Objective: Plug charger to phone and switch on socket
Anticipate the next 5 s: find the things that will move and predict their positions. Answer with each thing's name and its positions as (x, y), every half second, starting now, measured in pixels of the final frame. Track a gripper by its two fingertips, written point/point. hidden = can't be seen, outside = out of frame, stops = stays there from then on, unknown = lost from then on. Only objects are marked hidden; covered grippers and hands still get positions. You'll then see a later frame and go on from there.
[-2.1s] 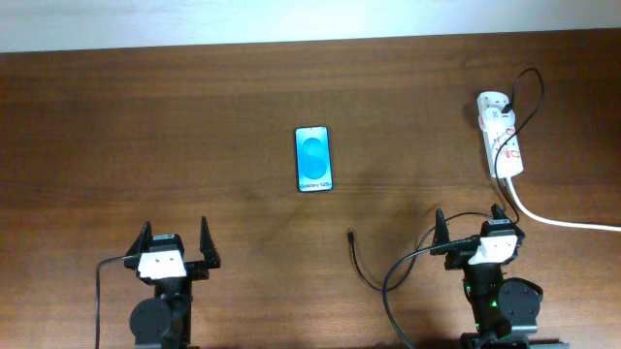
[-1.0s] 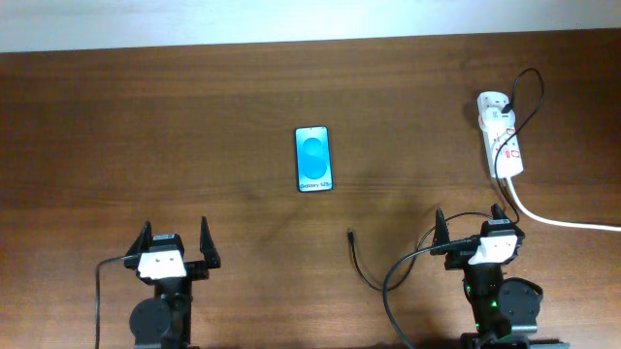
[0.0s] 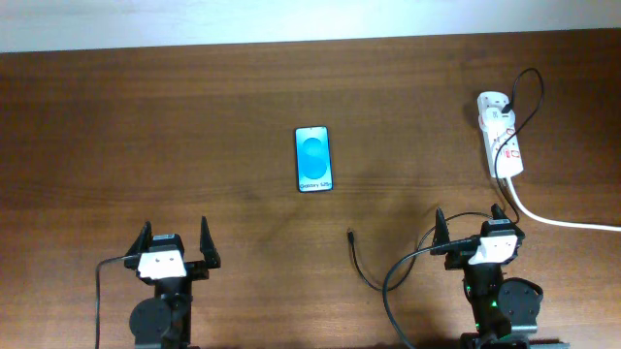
robot's left gripper: (150, 225)/(202, 219) (135, 209)/(195, 207) (104, 194)/(177, 194) (176, 113)/(231, 133) (177, 107)/(228, 110) (218, 115)/(271, 119) (235, 137)/(284, 131) (268, 152)/(313, 144) (279, 154)/(322, 148) (290, 153)/(332, 148) (292, 150)/(333, 144)

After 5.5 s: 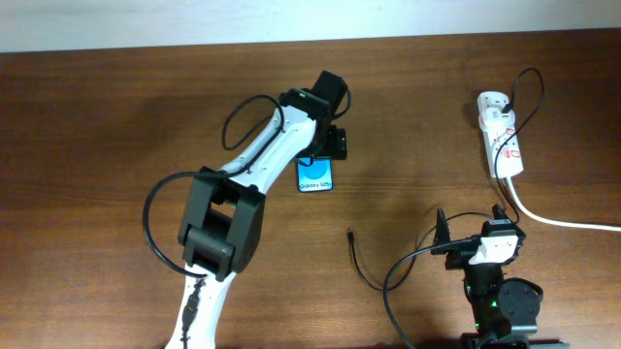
blue-screen smartphone: (313, 159) (313, 159) (313, 159) (313, 159) (312, 162) (310, 168) (309, 175) (309, 181) stops
robot's left gripper: (293, 157)/(334, 154) (288, 135)/(332, 134) (293, 138)/(334, 135) (294, 142)/(335, 139) (293, 144)/(333, 142) (296, 157)/(327, 155) (289, 180)/(329, 177) (290, 160)/(332, 155) (277, 154)/(324, 151) (261, 153)/(313, 151) (274, 155)/(321, 151)

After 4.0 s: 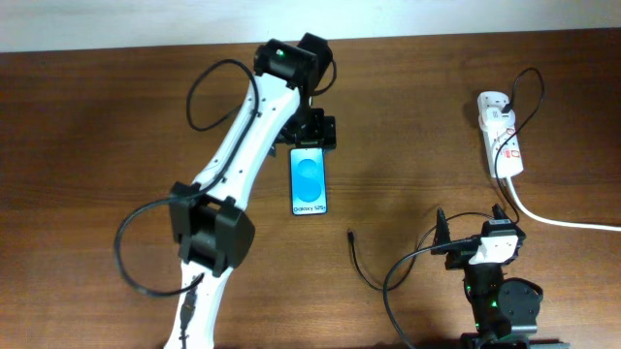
robot's left gripper: (277, 154)/(324, 151) (261, 153)/(313, 151) (274, 155)/(321, 151) (280, 166)/(324, 161) (285, 172)/(326, 165) (287, 177)/(328, 171) stops

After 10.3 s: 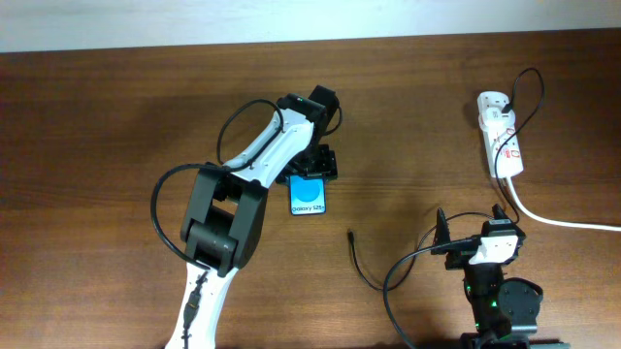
blue-screen smartphone: (307, 181) (307, 181) (309, 180) (309, 176) (310, 172) (324, 173) stops
robot's left gripper: (291, 185)/(325, 181) (292, 184)/(326, 181) (293, 184)/(327, 181) (289, 179)/(324, 174) (294, 174)/(329, 167) (303, 160)/(328, 138) (312, 158)/(354, 151) (305, 165)/(345, 158) (306, 168)/(346, 160) (307, 175)/(347, 169) (309, 176)/(344, 170)

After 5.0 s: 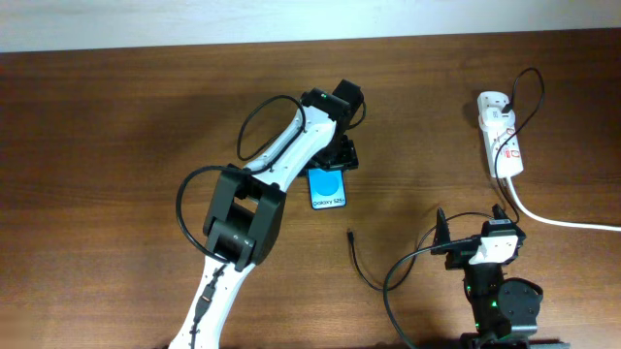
blue-screen smartphone: (326, 175) (326, 175) (312, 175) (318, 149) (309, 121) (302, 111) (301, 111) (298, 111) stops
robot's left gripper: (309, 176)/(344, 170) (309, 176)/(341, 171) (297, 175)/(328, 169) (288, 164)/(315, 145) (311, 124)/(314, 91) (300, 122)/(301, 87) (301, 122)/(301, 87) (300, 125)/(301, 89) (293, 123)/(292, 86) stops
robot's right gripper: (442, 210)/(493, 206) (442, 210)/(493, 206) (442, 210)/(493, 206) (442, 210)/(493, 206) (442, 210)/(493, 206) (418, 219)/(462, 206) (411, 228)/(452, 219) (427, 219)/(471, 235) (435, 205)/(491, 219) (432, 127)/(486, 139) (405, 136)/(457, 142)

